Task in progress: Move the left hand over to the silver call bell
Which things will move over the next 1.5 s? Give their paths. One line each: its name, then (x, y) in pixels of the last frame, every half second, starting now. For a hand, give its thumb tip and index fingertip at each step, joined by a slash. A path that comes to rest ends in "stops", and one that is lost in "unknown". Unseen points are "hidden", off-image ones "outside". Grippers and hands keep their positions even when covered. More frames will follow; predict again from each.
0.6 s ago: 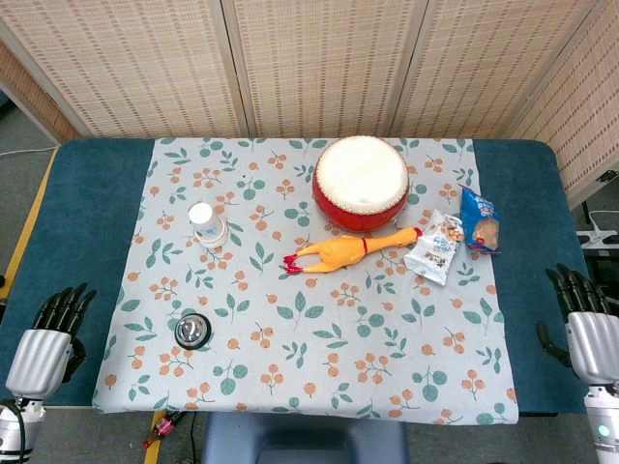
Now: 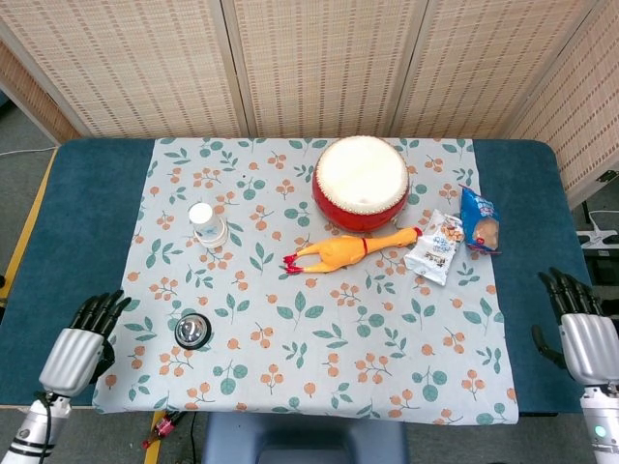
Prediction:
left robot hand: (105, 342)/(131, 298) (183, 339)/(208, 300) (206, 346)/(230, 310) (179, 337)/(205, 301)

